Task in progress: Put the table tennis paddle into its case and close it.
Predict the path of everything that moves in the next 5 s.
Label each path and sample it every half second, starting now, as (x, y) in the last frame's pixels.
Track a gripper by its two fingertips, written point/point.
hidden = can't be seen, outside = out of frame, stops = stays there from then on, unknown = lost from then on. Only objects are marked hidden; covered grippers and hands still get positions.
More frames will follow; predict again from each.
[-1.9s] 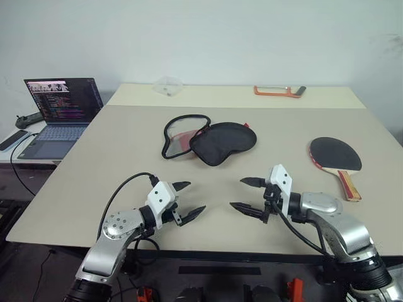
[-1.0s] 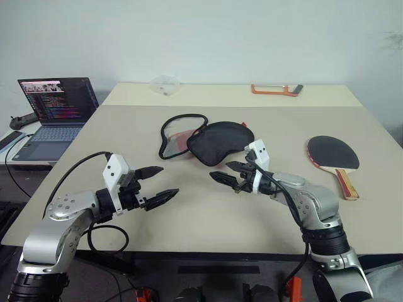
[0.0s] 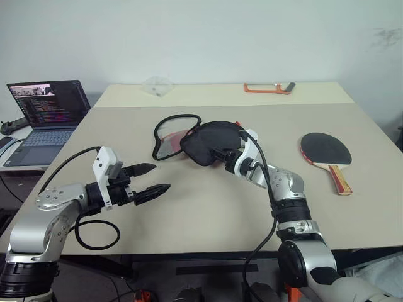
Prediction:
table tennis paddle: (327, 157) (327, 157) (327, 157) (327, 157) (327, 157) (327, 157) (331, 158) (329, 157) (326, 156) (311, 144) (262, 138)
black and red paddle case: (199, 139) (201, 140) (212, 151) (220, 157) (224, 159) (225, 160) (228, 160) (225, 160) (225, 160) (220, 160) (224, 160)
left gripper: (157, 166)/(171, 185) (168, 168)/(181, 188) (176, 170)/(189, 192) (182, 171)/(194, 195) (184, 171)/(195, 195) (185, 170)/(196, 194) (195, 159)/(206, 182) (211, 156)/(220, 182) (215, 155)/(223, 183) (202, 156)/(211, 182) (185, 156)/(195, 181)
right gripper: (219, 152)/(210, 150) (224, 153)/(222, 155) (247, 162)/(245, 164) (262, 166)/(261, 168) (268, 168)/(267, 170) (284, 168)/(271, 176) (312, 155)/(296, 162) (331, 164)/(318, 170) (332, 167)/(323, 170) (320, 158)/(312, 160) (274, 155)/(268, 157)

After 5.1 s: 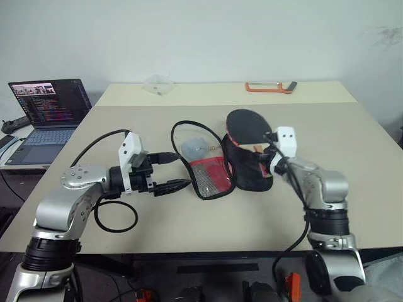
table tennis paddle: (251, 137) (248, 146) (247, 151) (248, 152) (249, 152) (252, 153) (255, 153) (252, 152) (249, 152) stops
black and red paddle case: (225, 160) (224, 160) (222, 160) (223, 160) (224, 159) (233, 158) (248, 156) (251, 156) (248, 156) stops
left gripper: (181, 156)/(192, 181) (180, 156)/(191, 182) (179, 157)/(191, 182) (178, 164)/(185, 180) (177, 172)/(180, 178) (199, 166)/(199, 168) (229, 153)/(229, 155) (225, 151)/(225, 153) (189, 154)/(189, 155) (187, 158)/(187, 160) (188, 159)/(188, 160)
right gripper: (264, 155)/(258, 157) (256, 162)/(250, 165) (255, 166)/(248, 169) (260, 166)/(253, 178) (266, 166)/(257, 187) (292, 160)/(280, 185) (322, 150)/(306, 171) (307, 151)/(289, 165) (283, 157)/(264, 162) (275, 159)/(256, 164) (263, 157)/(256, 163)

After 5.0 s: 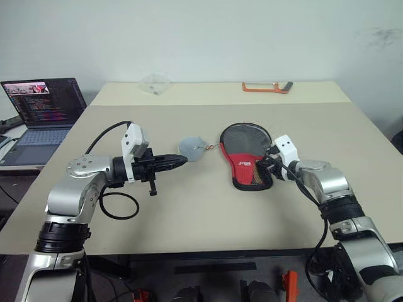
table tennis paddle: (247, 152) (235, 162) (222, 174) (218, 187) (219, 194) (219, 194) (219, 194) (219, 194) (218, 194) (216, 193) (215, 193)
black and red paddle case: (246, 156) (234, 167) (221, 180) (217, 194) (218, 201) (218, 201) (218, 201) (218, 201) (217, 201) (215, 200) (214, 199)
blue plush zipper charm: (192, 148) (184, 151) (177, 152) (176, 153) (176, 154) (176, 154) (177, 154) (178, 154) (176, 155) (178, 160) (177, 160)
left gripper: (188, 159)/(188, 160) (189, 174)/(189, 176) (190, 192)/(190, 193) (194, 203)/(194, 205) (195, 204)/(195, 206) (191, 200)/(192, 204) (180, 178)/(188, 190) (168, 157)/(183, 176) (153, 138)/(172, 147) (170, 152)/(186, 163) (178, 162)/(179, 164)
right gripper: (263, 157)/(256, 163) (247, 171)/(243, 174) (233, 185)/(231, 188) (229, 200)/(228, 203) (228, 212)/(226, 214) (229, 210)/(226, 214) (221, 196)/(212, 207) (212, 182)/(198, 200) (214, 183)/(198, 200) (218, 188)/(199, 197) (218, 189)/(200, 196)

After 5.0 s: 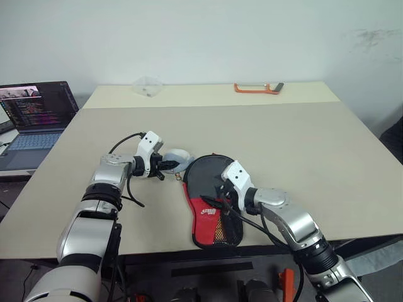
blue plush zipper charm: (177, 160) (177, 160) (179, 156) (196, 139) (211, 135) (223, 132) (236, 130) (278, 142) (294, 159) (281, 156) (278, 157)
left gripper: (178, 162)/(179, 164) (178, 162)/(179, 164) (179, 158)/(181, 160) (197, 138)/(199, 141) (211, 133)/(214, 136) (223, 130)/(225, 133) (234, 127)/(237, 130) (275, 138)/(278, 141) (290, 155)/(293, 158) (271, 154)/(263, 170) (222, 139)/(222, 162)
right gripper: (218, 189)/(200, 196) (212, 194)/(195, 204) (214, 194)/(199, 204) (212, 193)/(196, 203) (212, 194)/(198, 204) (214, 196)/(199, 206) (215, 197)/(200, 208) (216, 197)/(201, 208) (217, 198)/(201, 208) (212, 198)/(197, 209) (218, 194)/(202, 207)

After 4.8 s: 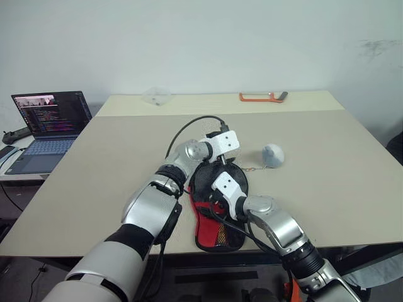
table tennis paddle: (220, 198) (219, 197) (222, 196) (222, 196) (223, 197) (228, 197) (234, 199) (236, 201) (232, 201) (228, 200) (225, 199)
black and red paddle case: (219, 204) (219, 204) (222, 203) (222, 203) (223, 203) (227, 204) (233, 206) (235, 207) (232, 207) (227, 206) (225, 206)
blue plush zipper charm: (273, 156) (285, 157) (280, 156) (284, 157) (290, 162) (295, 195) (296, 252) (282, 288) hidden hidden (247, 282)
left gripper: (228, 136)/(235, 159) (214, 144)/(201, 165) (223, 173)/(229, 197) (225, 175)/(231, 198) (227, 176)/(232, 198) (232, 177)/(237, 199) (242, 178)/(247, 200) (250, 179)/(256, 202) (245, 178)/(253, 201) (235, 174)/(244, 195) (213, 166)/(225, 186)
right gripper: (212, 198)/(196, 209) (227, 189)/(211, 204) (270, 150)/(259, 159) (279, 149)/(269, 159) (288, 155)/(282, 163) (293, 193)/(292, 195) (294, 252)/(293, 253) (291, 291)/(290, 293) (283, 251)/(277, 268) (273, 194)/(261, 217) (267, 163)/(252, 177)

